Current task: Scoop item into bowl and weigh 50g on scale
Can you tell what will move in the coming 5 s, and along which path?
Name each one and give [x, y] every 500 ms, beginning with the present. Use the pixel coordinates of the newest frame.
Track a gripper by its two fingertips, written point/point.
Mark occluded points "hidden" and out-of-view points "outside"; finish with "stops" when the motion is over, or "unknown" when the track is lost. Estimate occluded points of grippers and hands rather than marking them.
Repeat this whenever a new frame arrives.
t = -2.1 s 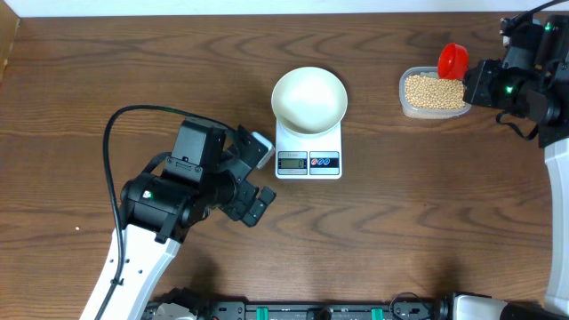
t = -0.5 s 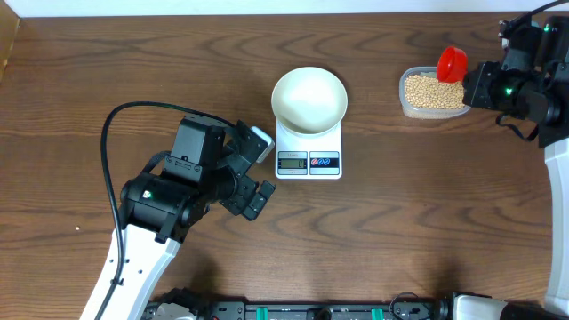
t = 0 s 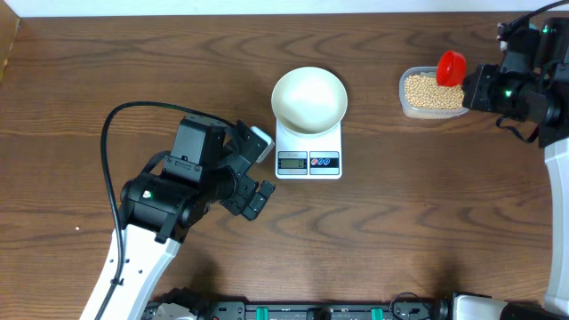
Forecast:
red measuring scoop: [453, 70] [453, 86] [453, 85] [461, 80] [472, 74] [472, 77] [468, 83] [463, 84] [462, 88] [460, 94] [459, 94]
robot's right gripper: [465, 82]/[465, 82] [465, 97]/[465, 97] [465, 95]/[465, 95] [479, 91]/[479, 91] [483, 89]/[483, 89] [478, 84]/[478, 84] [478, 87]/[478, 87] [470, 88]/[470, 88] [473, 90]/[473, 90] [468, 99]/[468, 99] [464, 99]/[464, 99]

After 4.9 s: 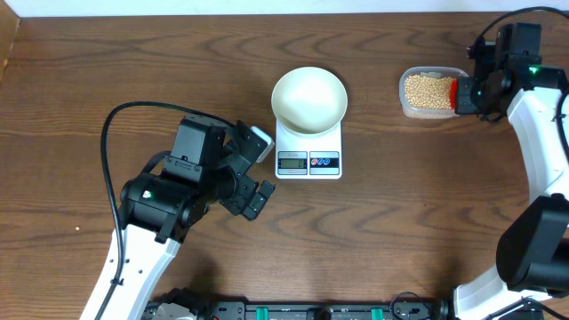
red measuring scoop: [459, 94] hidden [445, 92] [444, 94] [443, 95] [443, 96] [450, 95] [454, 87] [451, 81] [432, 78] [392, 78]
robot's right gripper: [465, 99]/[465, 99] [449, 101]/[449, 101] [442, 103]/[442, 103] [444, 105]/[444, 105] [444, 107]/[444, 107] [453, 107]/[453, 107] [464, 104]/[464, 104] [474, 99]/[474, 99] [472, 96]/[472, 96] [466, 92]/[466, 92] [422, 87]/[422, 87]

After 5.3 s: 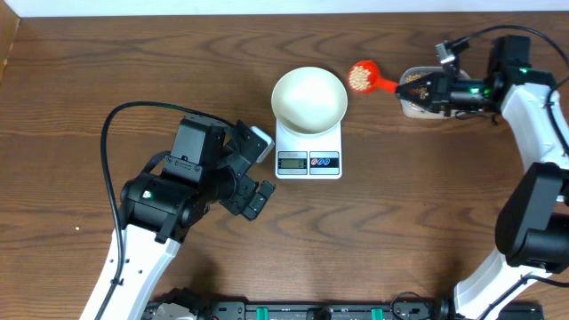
red measuring scoop: [368, 78] [331, 90] [320, 88] [317, 95] [321, 85] [320, 81] hidden hidden [433, 68] [444, 85] hidden
robot's right gripper: [395, 91]/[395, 91] [357, 99]/[357, 99] [343, 96]/[343, 96] [338, 101]/[338, 101] [337, 96]/[337, 96] [333, 92]/[333, 92] [331, 91]/[331, 91] [370, 68]/[370, 68] [437, 72]/[437, 72] [455, 94]/[455, 94] [457, 97]/[457, 97]

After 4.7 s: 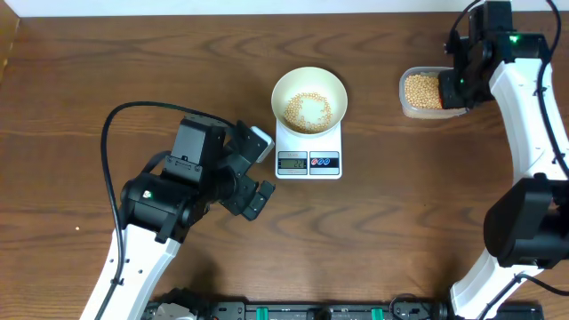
red measuring scoop: [447, 91] hidden hidden [431, 92] [434, 93] [447, 91] [448, 83] [437, 70] [400, 64] [358, 70] [331, 87]
robot's right gripper: [453, 100]/[453, 100] [461, 95]/[461, 95] [444, 96]/[444, 96] [428, 97]/[428, 97] [445, 99]/[445, 99] [468, 99]/[468, 99] [470, 93]/[470, 93] [465, 81]/[465, 81] [426, 76]/[426, 76] [376, 78]/[376, 78] [348, 94]/[348, 94]

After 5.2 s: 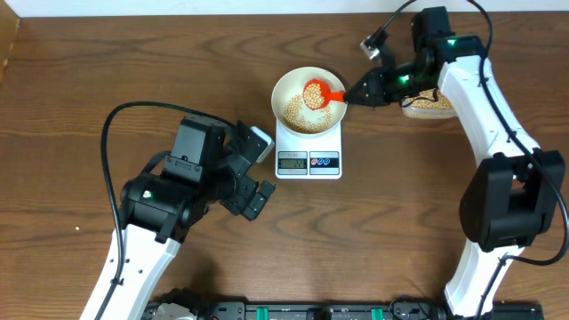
red measuring scoop: [321, 94] [319, 99] [318, 99] [318, 97] [318, 95] [316, 95] [314, 94] [313, 93] [315, 90] [317, 85] [311, 80]
robot's right gripper: [345, 99]/[345, 99] [338, 103]/[338, 103] [333, 103]/[333, 103] [333, 102]/[333, 102] [332, 100]/[332, 100] [332, 100]/[332, 100] [328, 101]/[328, 101] [328, 99]/[328, 99] [330, 96]/[330, 96] [332, 92]/[332, 92] [328, 90]/[328, 90]

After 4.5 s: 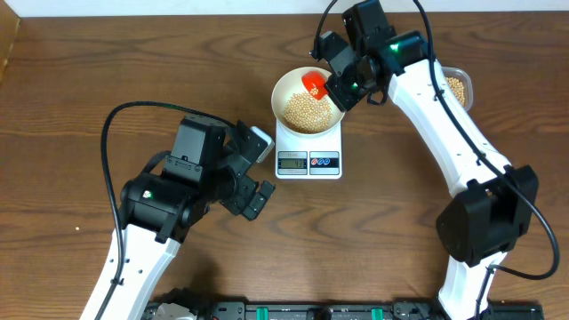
red measuring scoop: [317, 85] [311, 80] [321, 65] [395, 54] [437, 62] [447, 79] [444, 86] [439, 91] [440, 92] [448, 83] [440, 62]
robot's right gripper: [332, 92]/[332, 92] [328, 90]/[328, 90] [332, 84]/[332, 84] [413, 61]/[413, 61] [451, 75]/[451, 75] [457, 89]/[457, 89] [453, 100]/[453, 100] [443, 103]/[443, 103] [446, 102]/[446, 102] [460, 97]/[460, 97] [460, 77]/[460, 77]

